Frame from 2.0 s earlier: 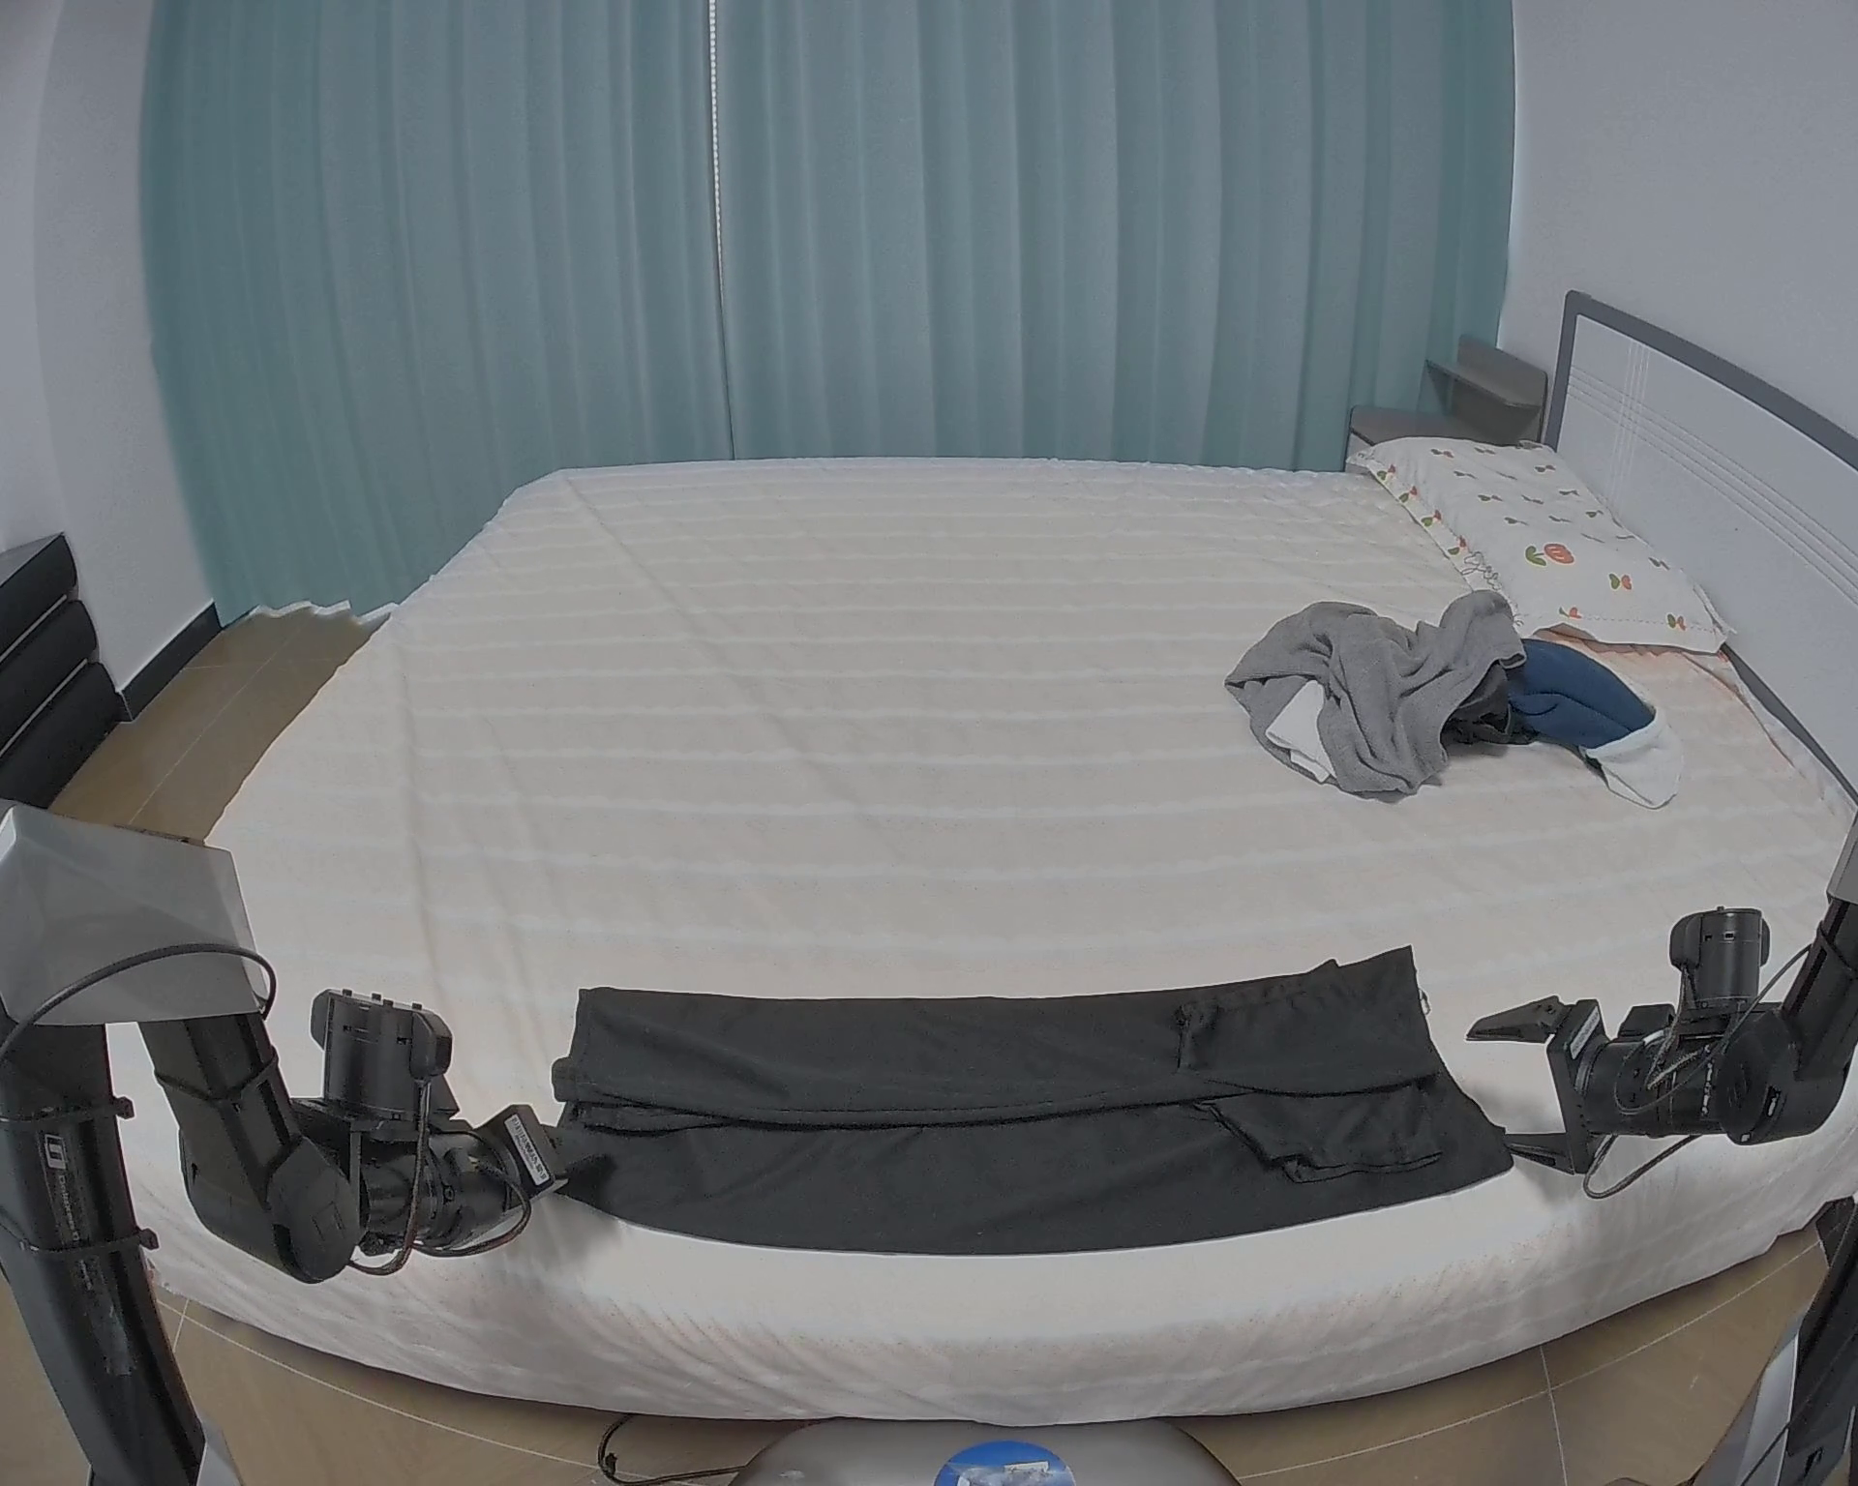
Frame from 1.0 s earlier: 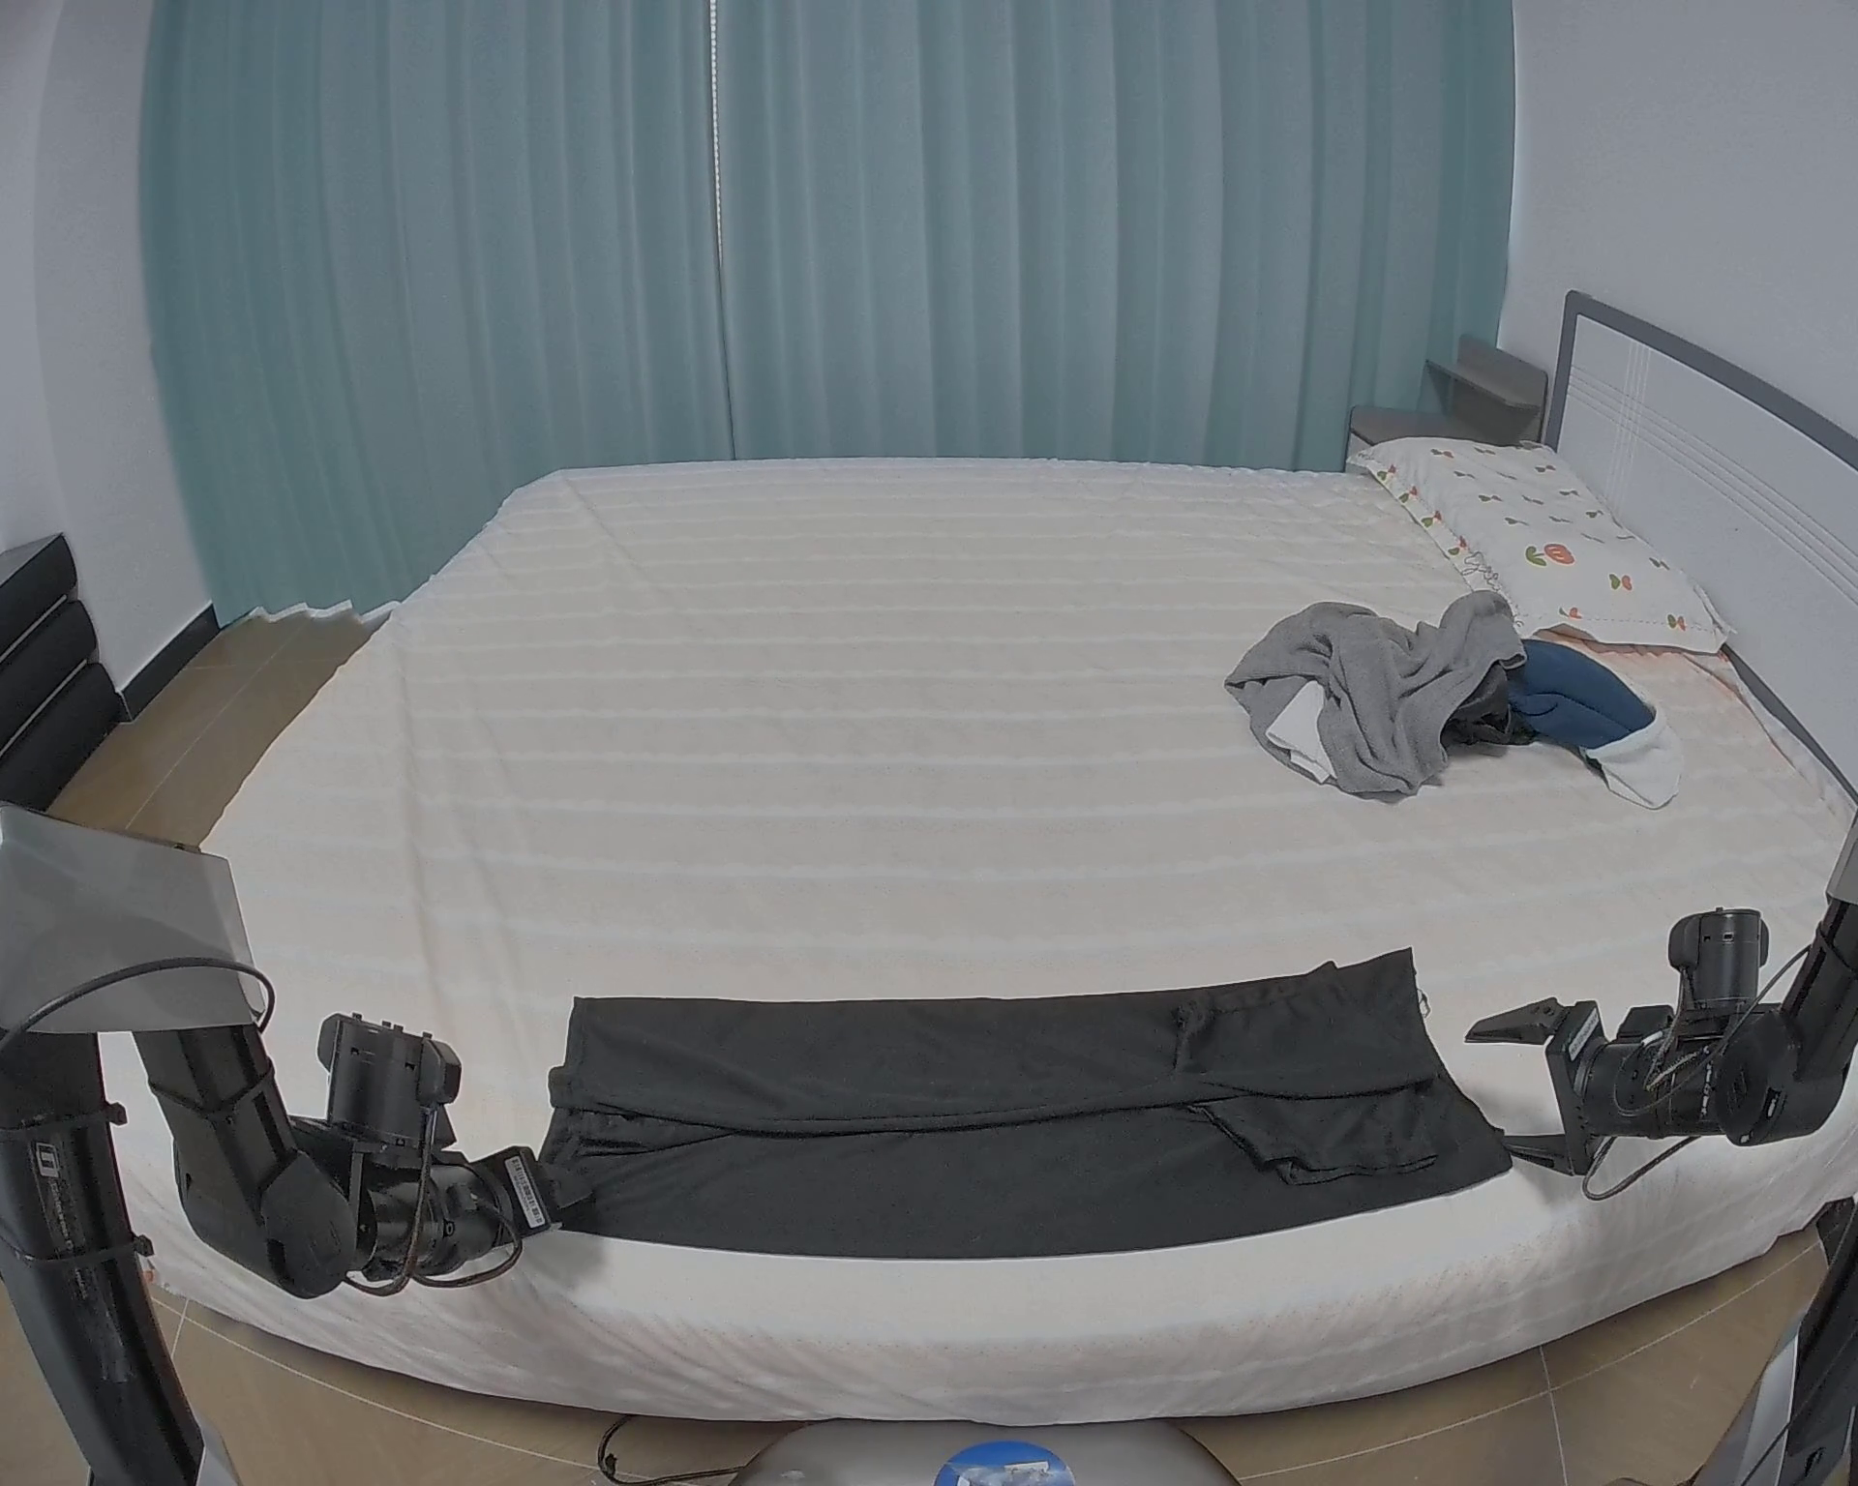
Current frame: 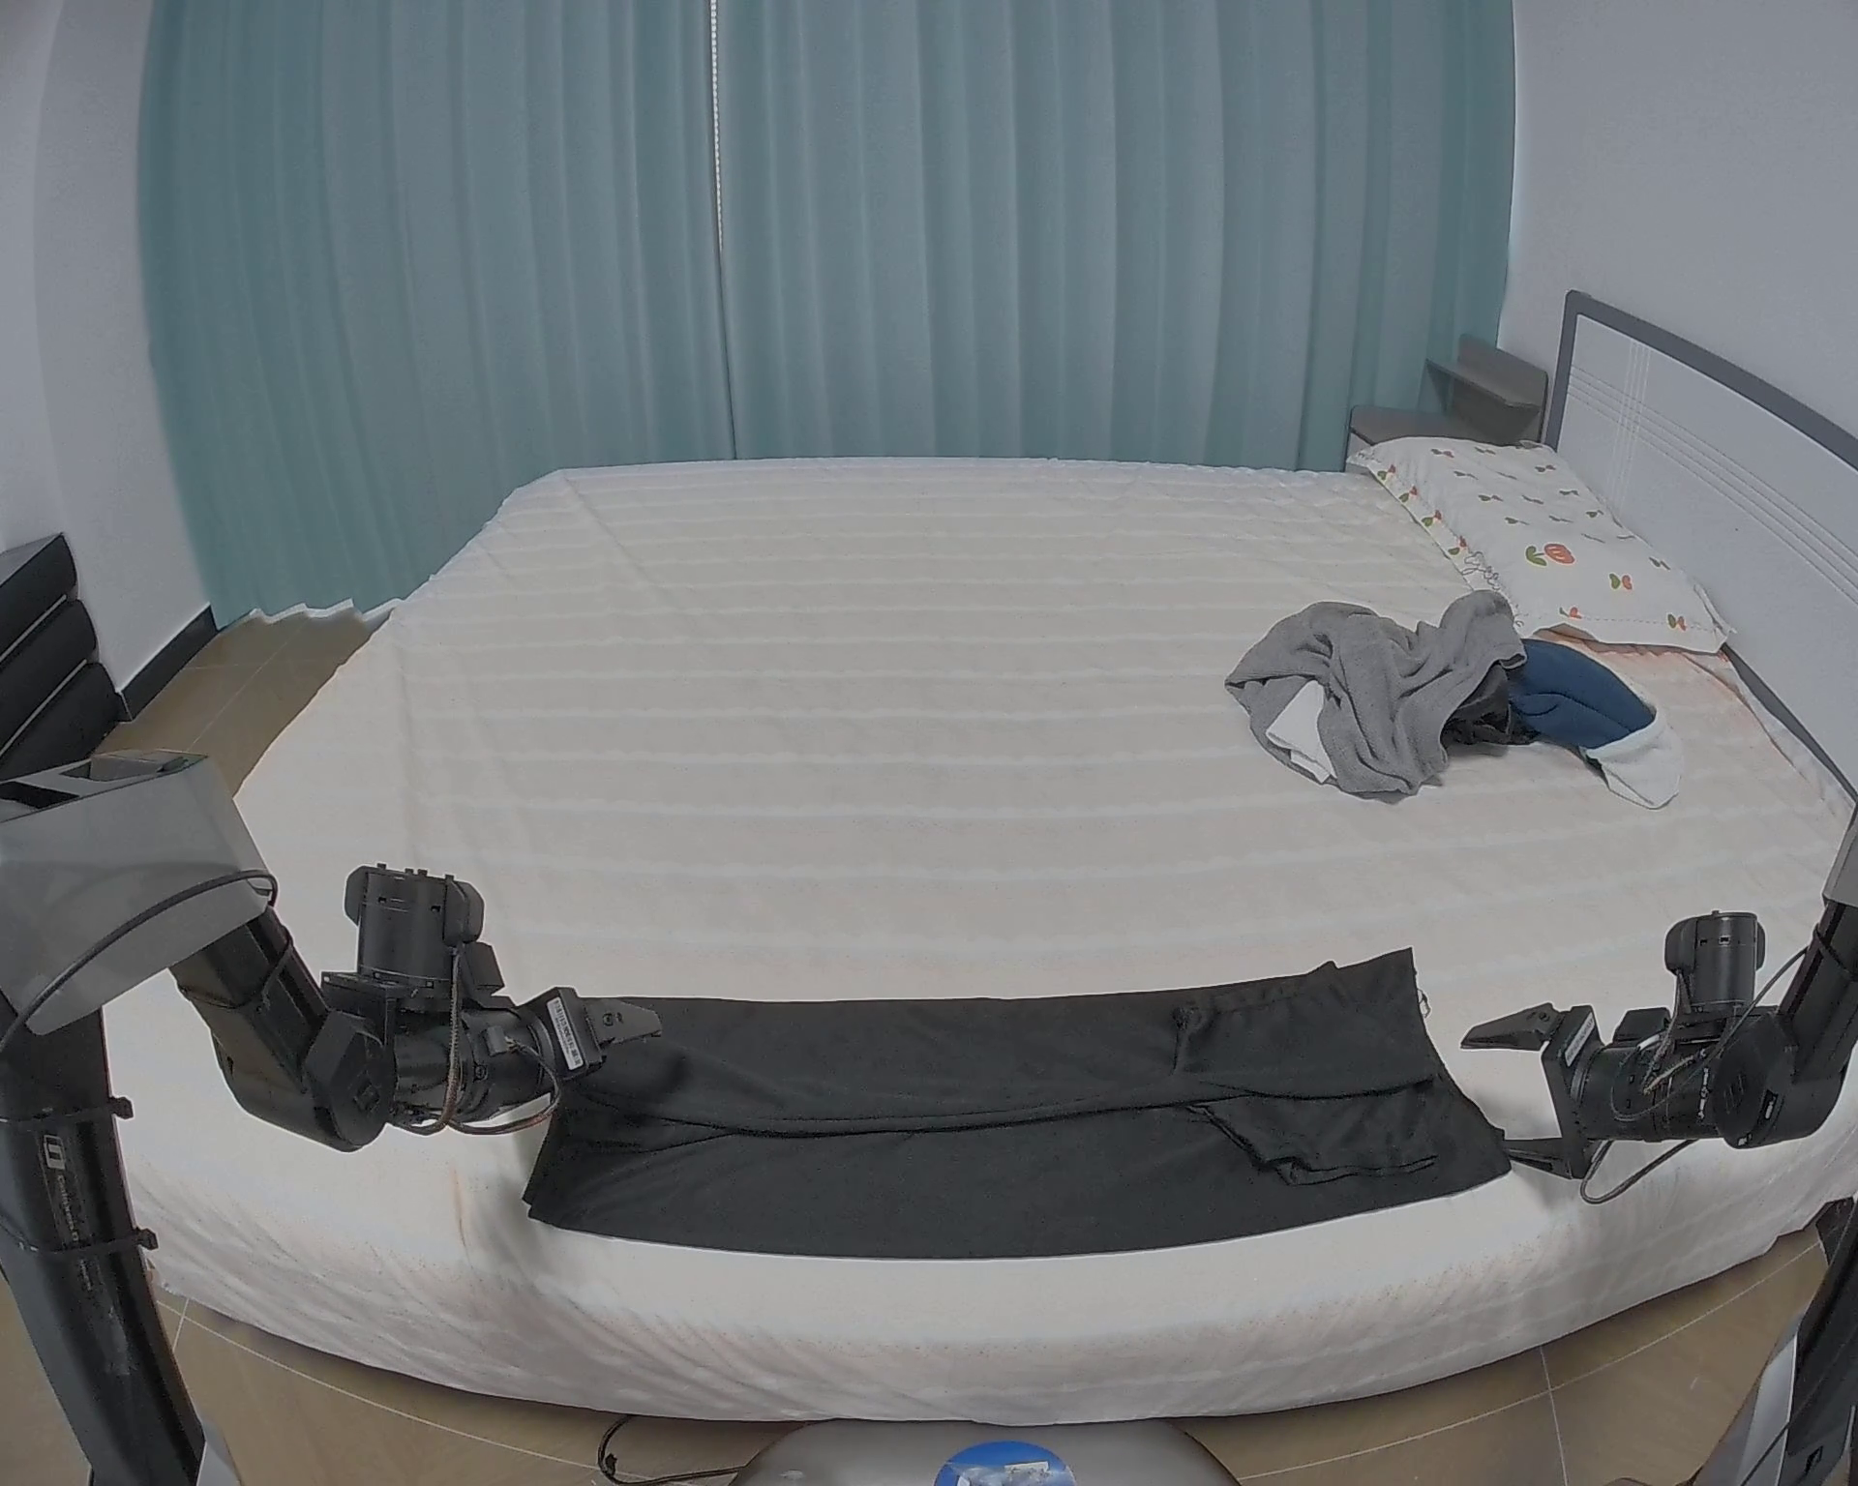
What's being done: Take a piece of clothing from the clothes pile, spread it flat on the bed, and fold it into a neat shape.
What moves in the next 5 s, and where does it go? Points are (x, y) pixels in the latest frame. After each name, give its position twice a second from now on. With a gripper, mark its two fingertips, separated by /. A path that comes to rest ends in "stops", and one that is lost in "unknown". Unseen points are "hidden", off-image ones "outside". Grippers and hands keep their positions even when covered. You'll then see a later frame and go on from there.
black trousers: (1022, 1120) (1022, 1120) (1022, 1120) (1022, 1120) (1022, 1117) (1022, 1092) (993, 1080) (920, 1087) (901, 1093) stops
robot's left gripper: (556, 1076)/(656, 1030) (551, 1107)/(655, 1080) (564, 1094)/(670, 1070) (609, 1083)/(618, 1081) (609, 1075)/(618, 1073) (616, 1036)/(624, 1032) (634, 1016)/(641, 1012) (578, 993)/(586, 989) (494, 1004)/(502, 1001) (473, 1024)/(504, 1015) (446, 1018)/(541, 981)
robot's right gripper: (1472, 1031)/(1506, 1134) (1471, 1033)/(1505, 1135) (1470, 1036)/(1505, 1137) (1470, 1036)/(1505, 1137) (1470, 1035)/(1505, 1136) (1499, 1005)/(1530, 1109) stops

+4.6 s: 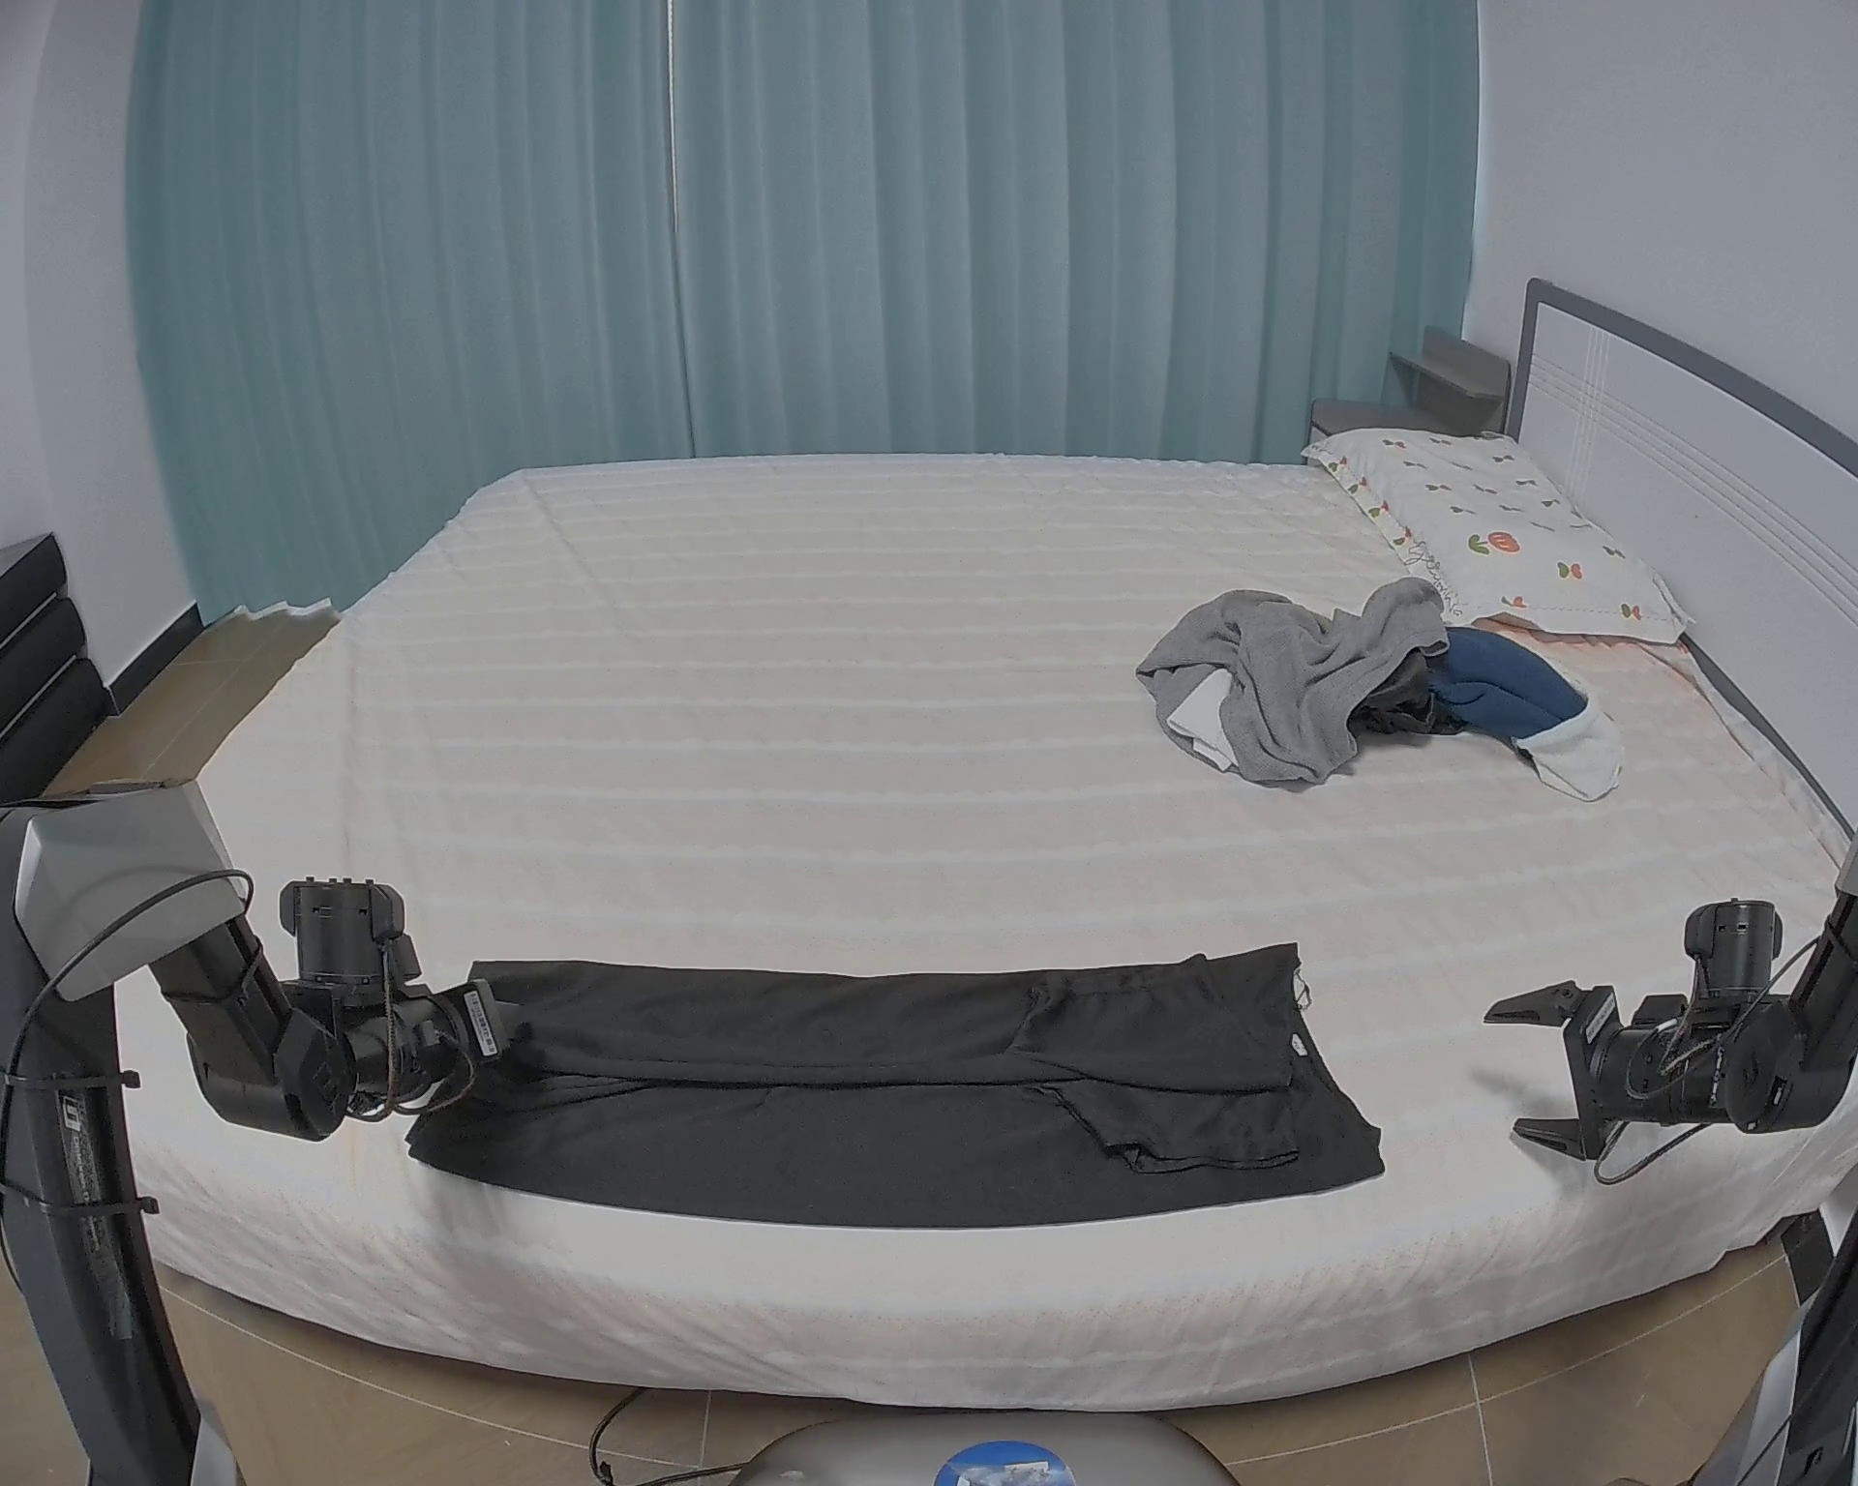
black trousers: (900, 1094) (900, 1094) (900, 1094) (902, 1094) (906, 1092) (906, 1091) (908, 1093) (910, 1094) (915, 1094) (902, 1096) (853, 1099)
robot's left gripper: (457, 1035)/(526, 1012) (455, 1024)/(549, 987) (466, 1054)/(564, 1031) (522, 1065)/(535, 1062) (517, 1041)/(527, 1039) (507, 1019)/(518, 1016) (495, 1043)/(582, 1021) (527, 1031)/(535, 1029) (549, 1013)/(557, 1010) (585, 999)/(594, 995) (636, 1015)/(646, 1012)

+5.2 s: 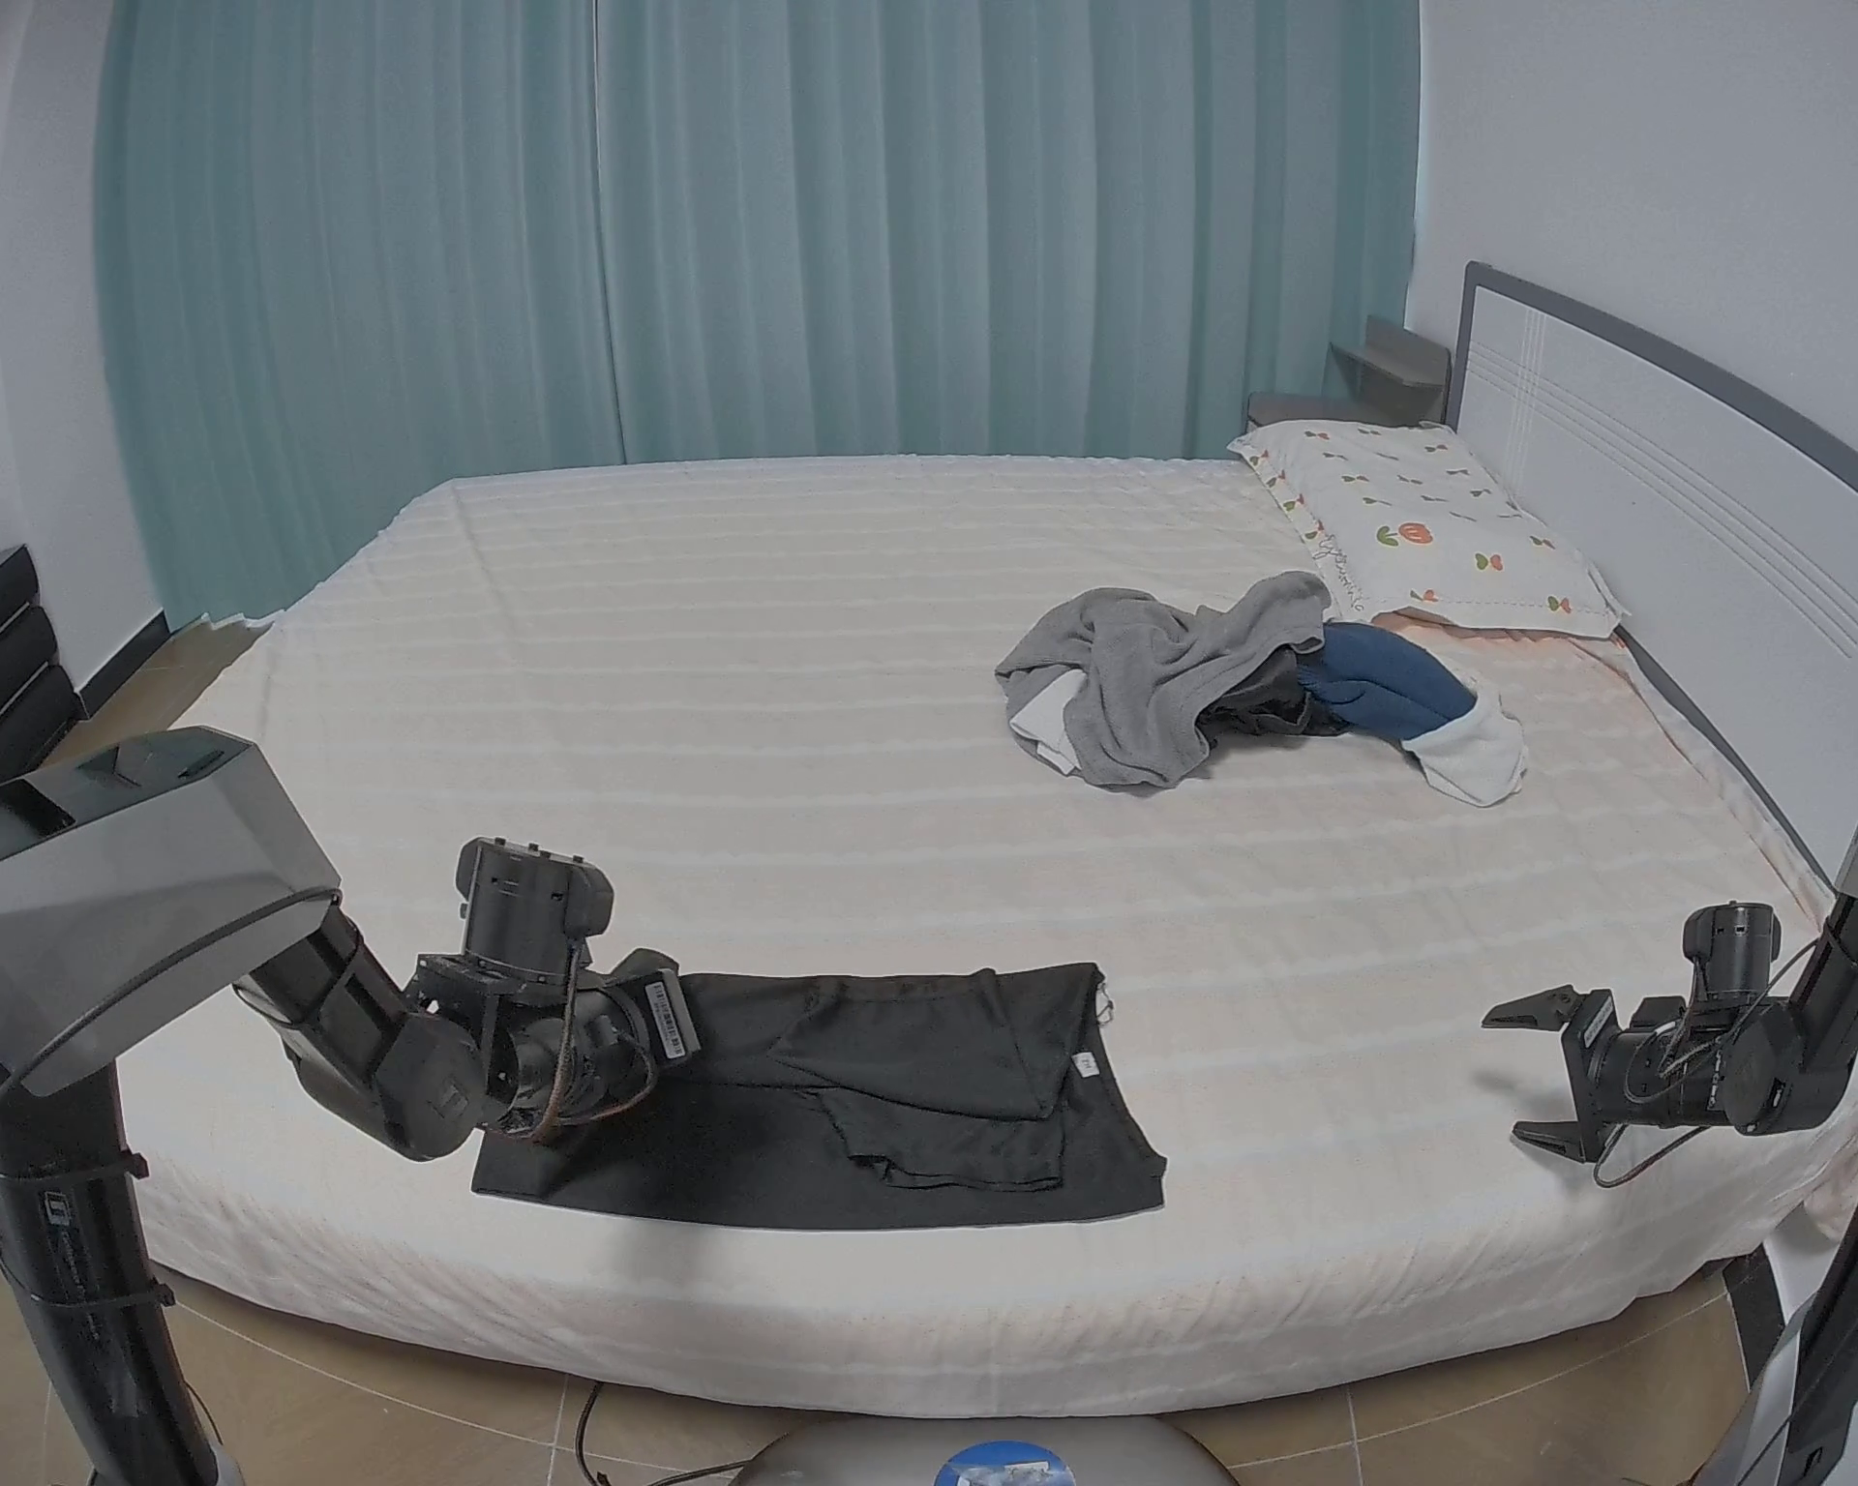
black trousers: (827, 1100) (734, 1103) (686, 1108) (689, 1117) (710, 1117) (803, 1117) (896, 1117) (979, 1124) (996, 1131) stops
robot's left gripper: (665, 1025)/(675, 1022) (758, 1008)/(769, 1005) (805, 1015)/(840, 1007) (775, 1019)/(907, 968) (686, 1014)/(784, 929) (582, 1037)/(656, 942) (581, 1050)/(650, 953) (587, 1059)/(656, 962) stops
robot's right gripper: (1494, 1010)/(1522, 1115) (1494, 1010)/(1522, 1115) (1492, 1012)/(1522, 1116) (1492, 1013)/(1522, 1117) (1492, 1013)/(1522, 1117) (1492, 1012)/(1521, 1116) (1438, 1004)/(1486, 1101) (1290, 1004)/(1386, 1076) (1150, 1077)/(1284, 1108) (1145, 1116)/(1281, 1132) (1259, 1140)/(1385, 1161)

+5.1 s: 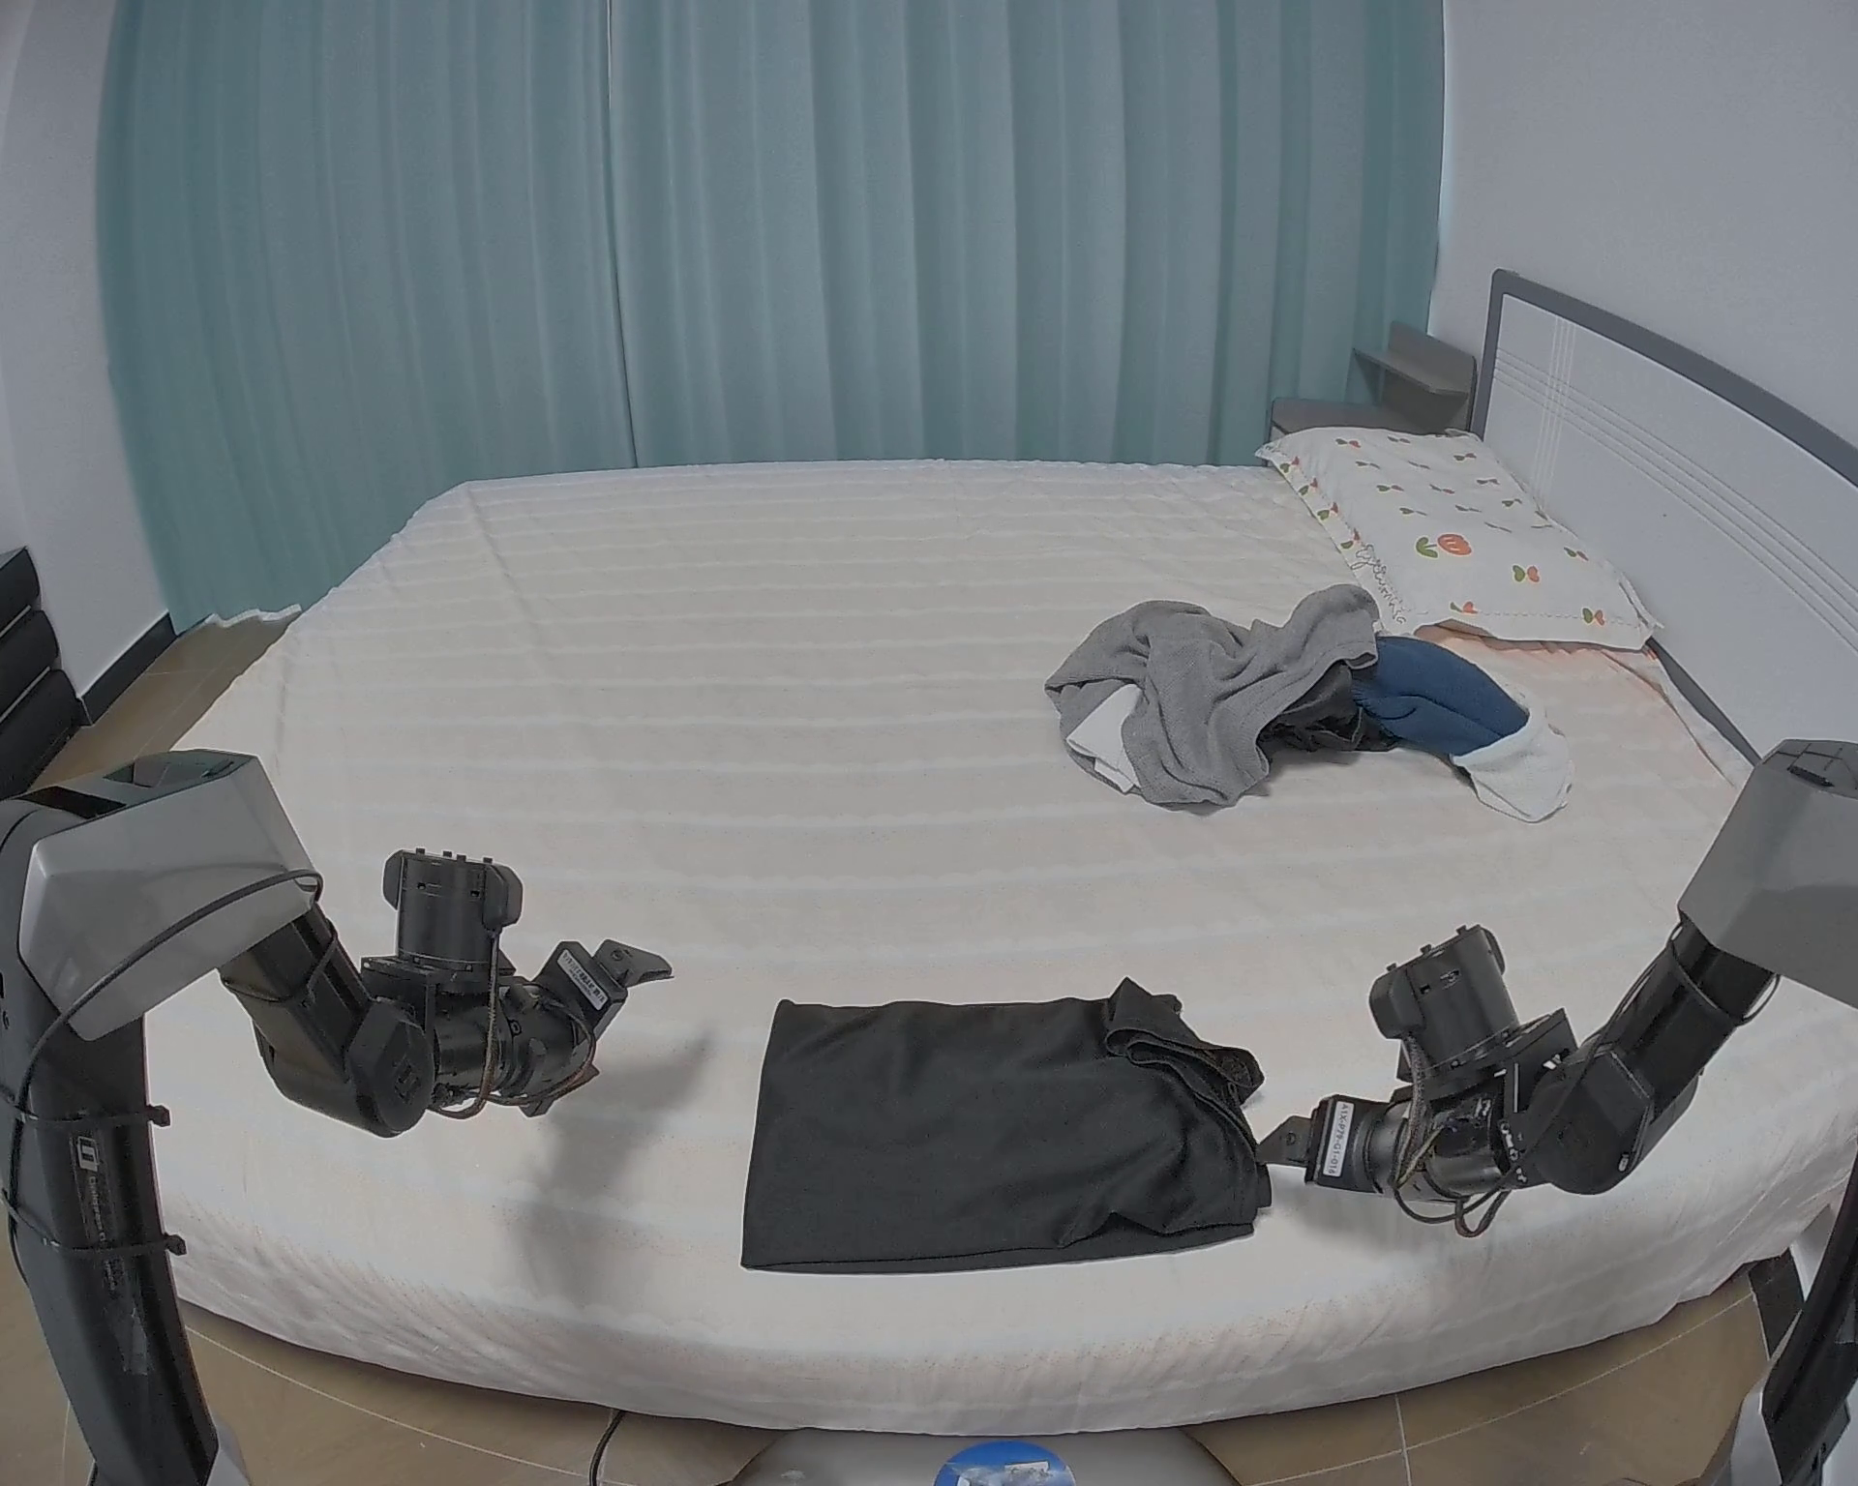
black trousers: (1002, 1132) (1002, 1132) (1005, 1159) stops
robot's left gripper: (594, 1067)/(665, 972) (593, 1068)/(663, 973) (588, 1068)/(661, 974) (591, 1071)/(665, 979) (590, 1072)/(664, 980) (592, 1067)/(665, 975) (709, 1055)/(792, 961) (734, 1071)/(832, 994) (764, 1062)/(812, 1027) (773, 1052)/(779, 1048) (772, 1054)/(778, 1050)
robot's right gripper: (1274, 1137)/(1399, 1158) (1238, 982)/(1349, 1041) (1073, 981)/(1184, 1050) (997, 1025)/(1111, 1089) (1081, 972)/(1183, 1039) (1174, 936)/(1266, 1011) (1187, 944)/(1266, 1021) (1169, 966)/(1249, 1042) (1160, 948)/(1239, 1023) (1158, 966)/(1238, 1038) (1197, 999)/(1221, 1021)

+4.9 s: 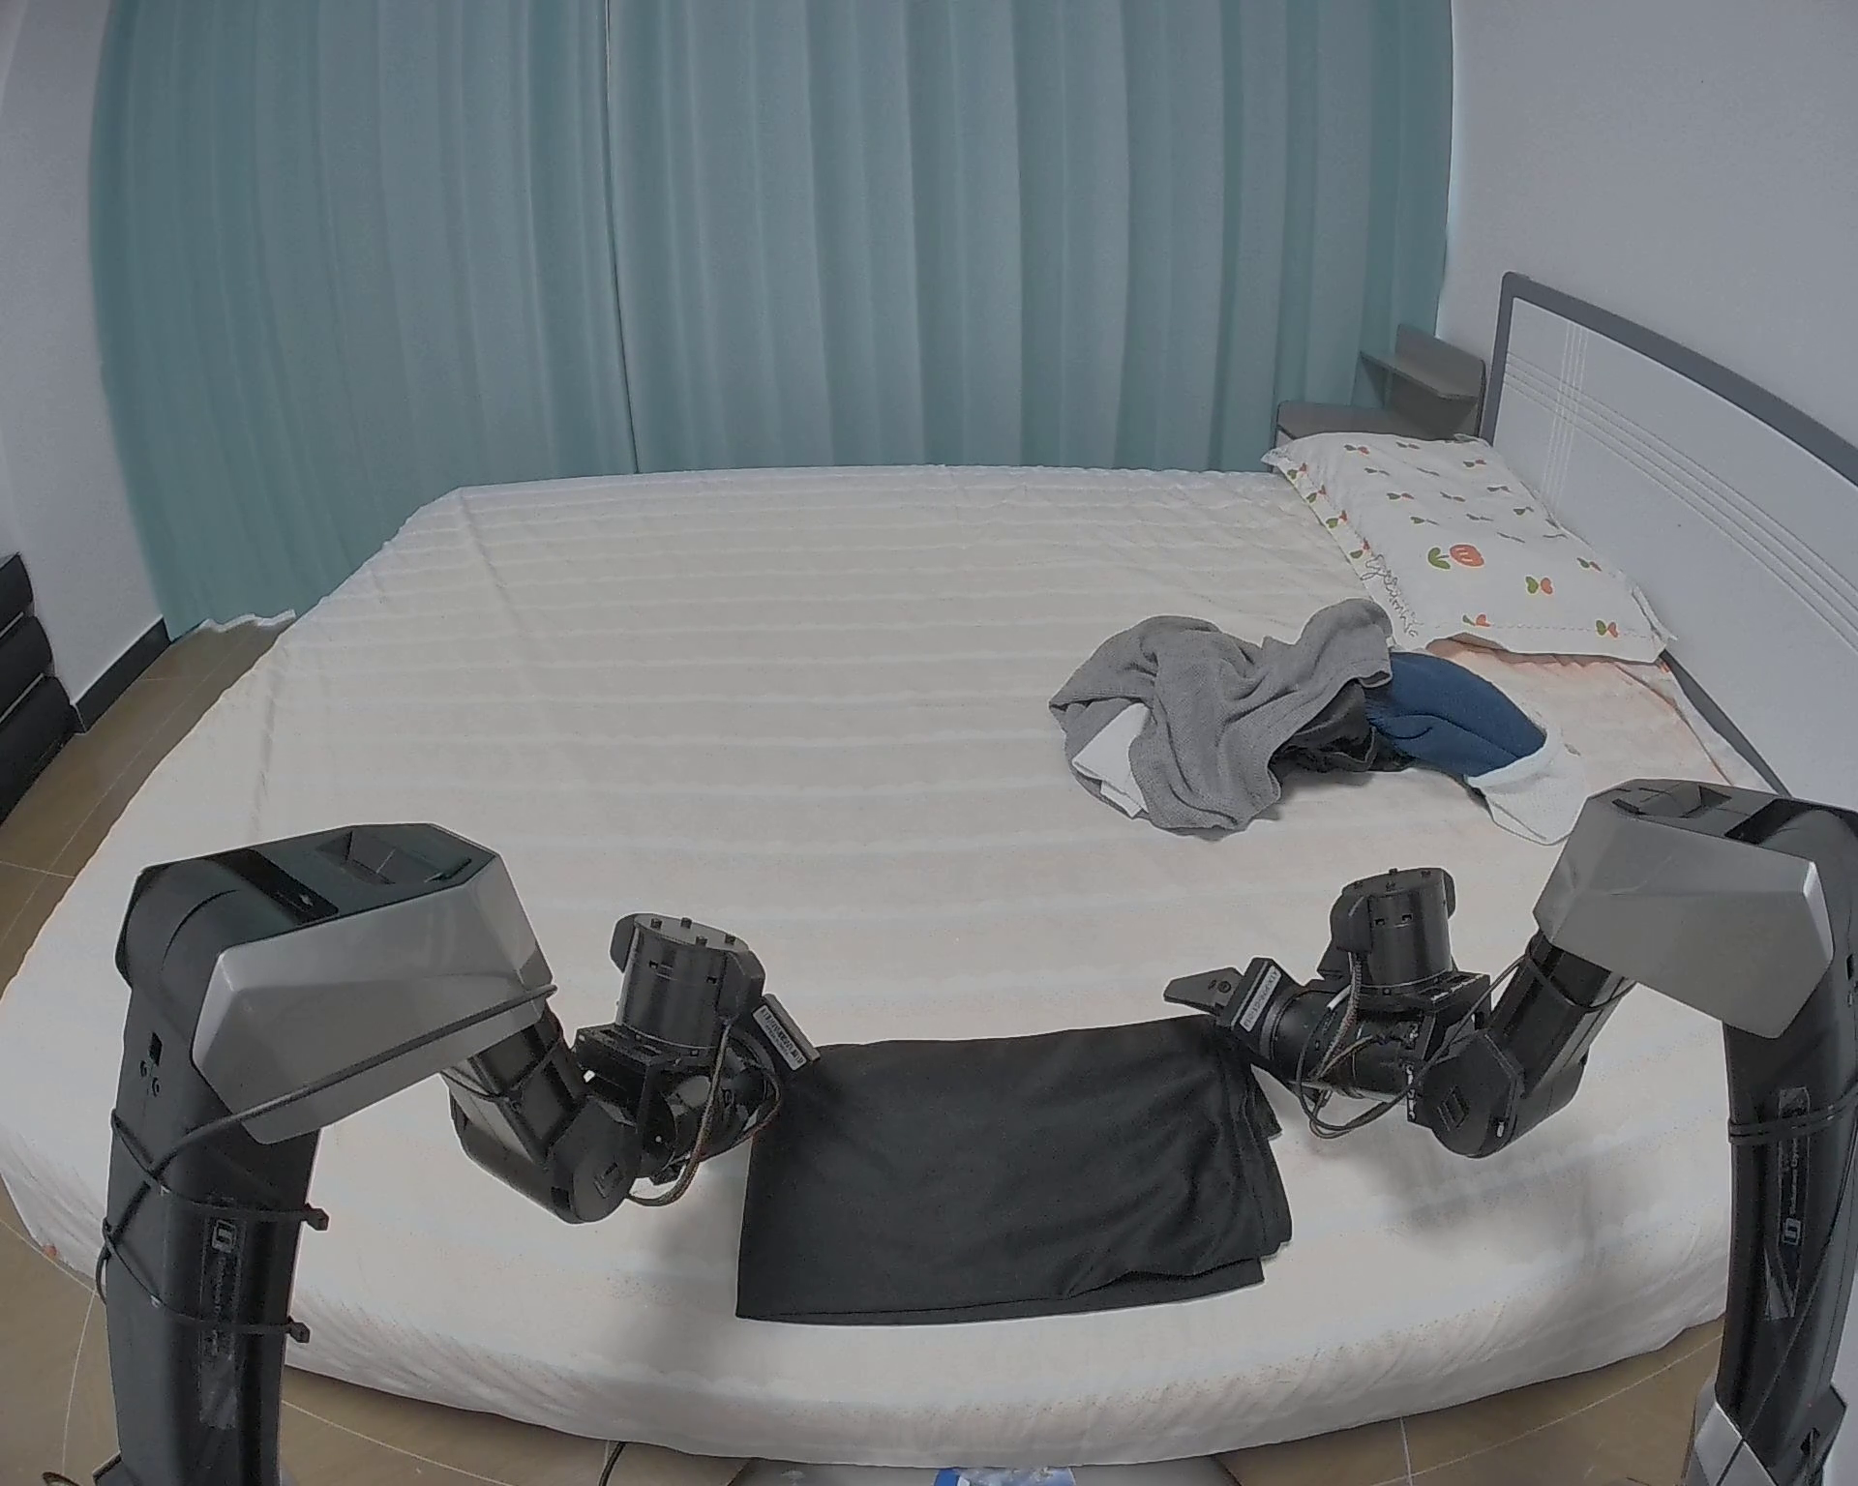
robot's left gripper: (772, 1053)/(778, 1049) (767, 1054)/(773, 1050) (759, 1054)/(764, 1050) (735, 1073)/(790, 1032) (727, 1089)/(804, 995) (713, 1077)/(789, 980) stops
robot's right gripper: (1182, 983)/(1237, 1032) (1224, 995)/(1228, 999) (1234, 996)/(1238, 999) (1201, 965)/(1273, 1034) (1232, 1082)/(1319, 1132) (1231, 1159)/(1318, 1188) (1282, 1215)/(1287, 1215) (1253, 1207)/(1326, 1215) (1233, 1001)/(1316, 1059) (1214, 981)/(1263, 1032) (1247, 987)/(1250, 991)

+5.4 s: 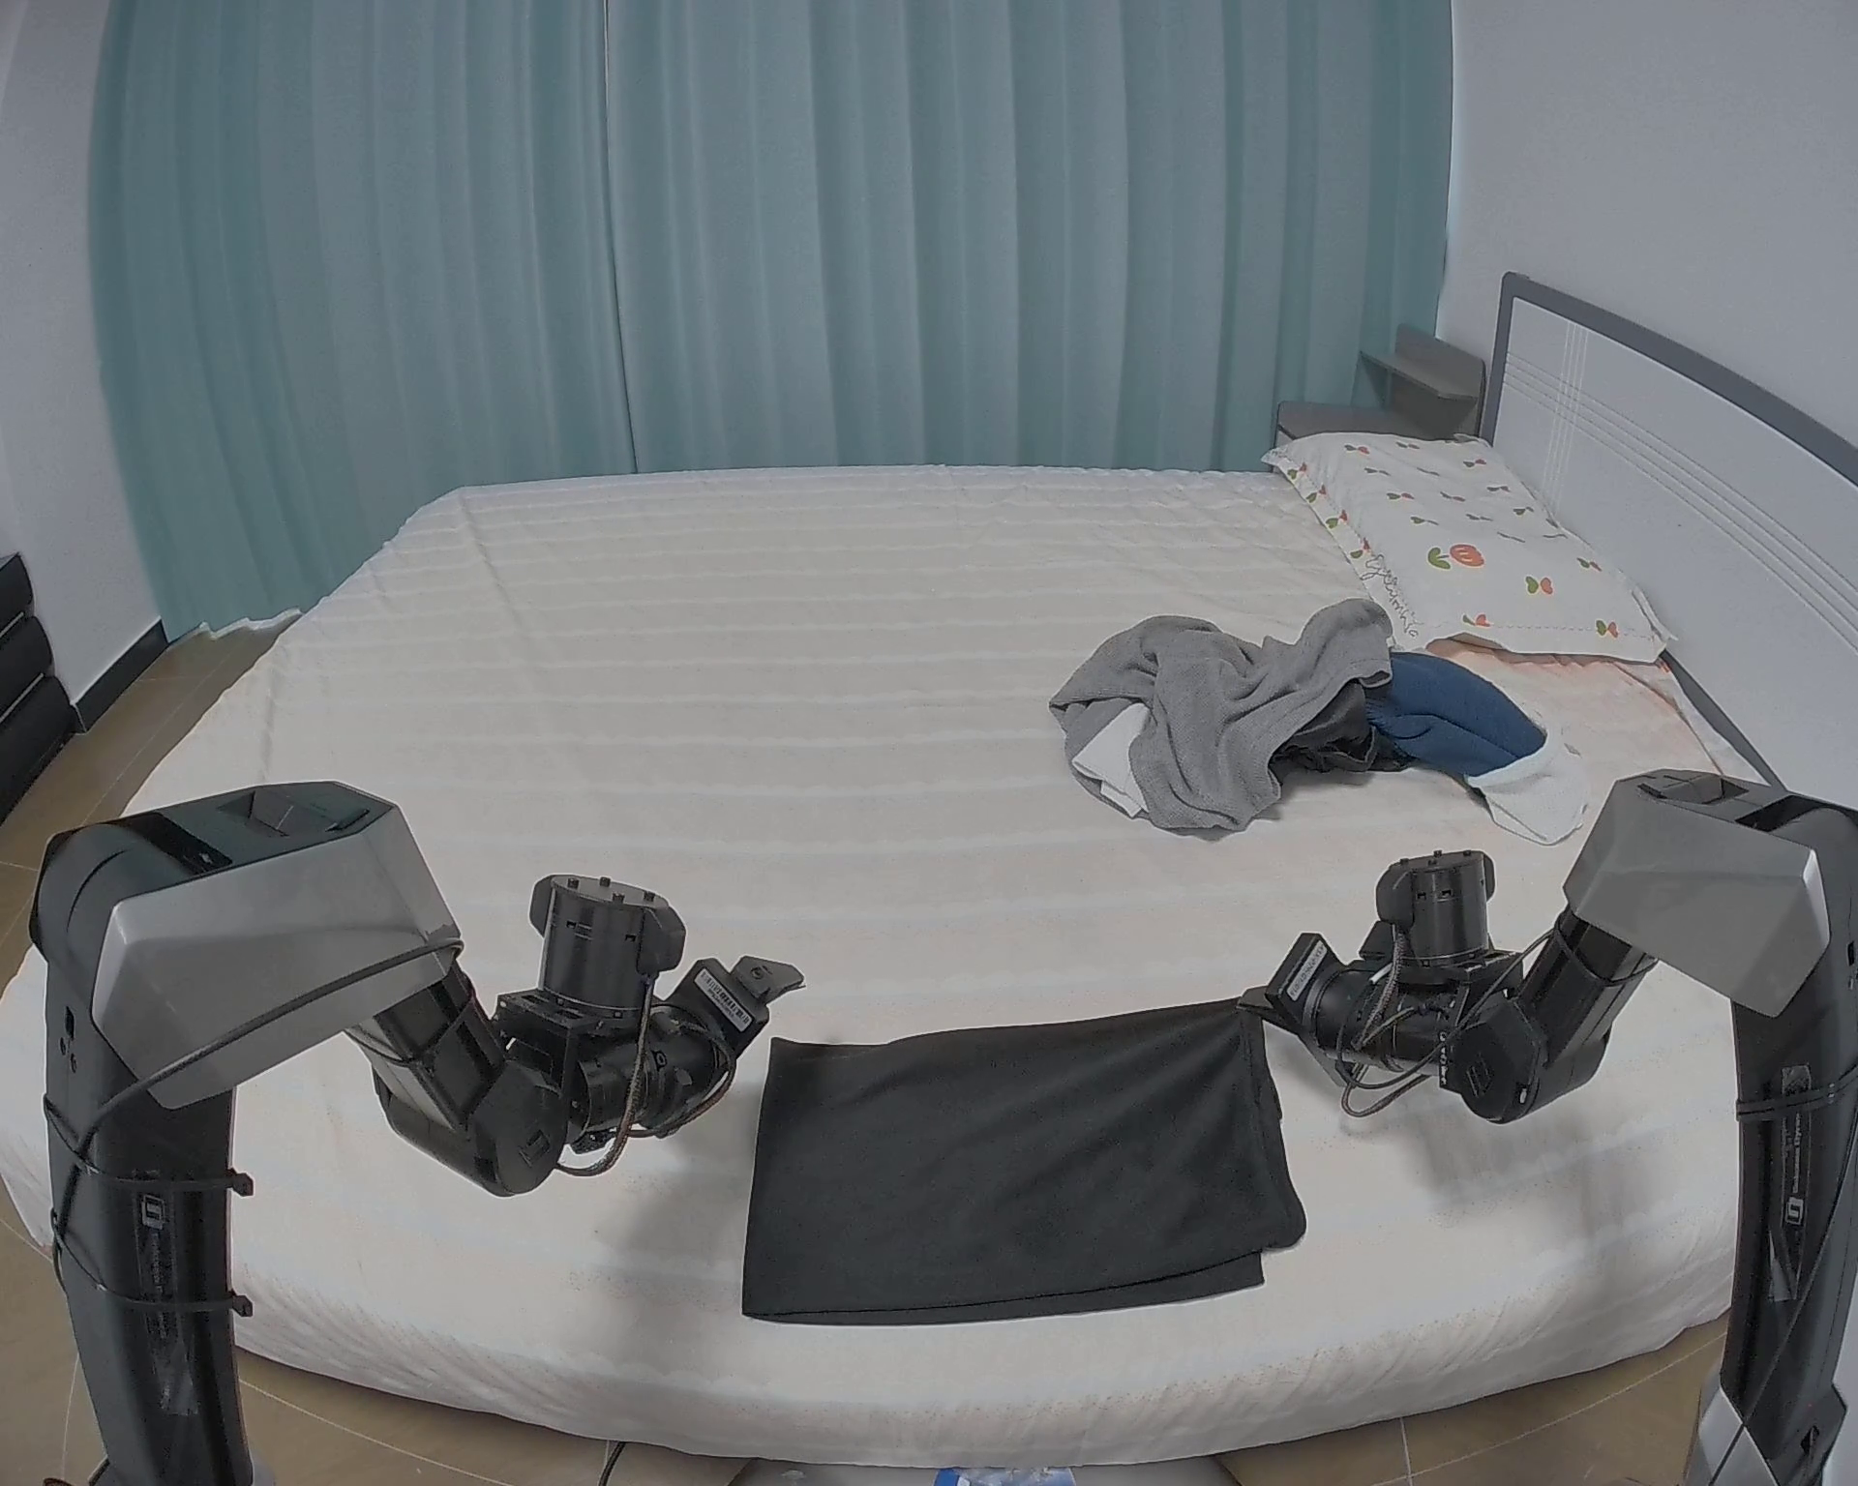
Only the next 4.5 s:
robot's left gripper: (715, 1074)/(794, 981) (745, 1062)/(833, 977) (771, 1033)/(785, 1022) (760, 1019)/(765, 1014) (749, 1056)/(801, 1012) (773, 1044)/(794, 1027) (774, 1033)/(779, 1028) (764, 1026)/(769, 1022) (736, 1047)/(789, 1001) (731, 1097)/(826, 1028)
robot's right gripper: (1247, 985)/(1254, 993) (1226, 942)/(1290, 1024) (1231, 939)/(1294, 1023) (1235, 942)/(1297, 1026) (1236, 943)/(1299, 1027) (1236, 944)/(1298, 1027) (1241, 942)/(1303, 1026) (1241, 944)/(1303, 1027) (1246, 944)/(1307, 1028) (1267, 947)/(1323, 1033)

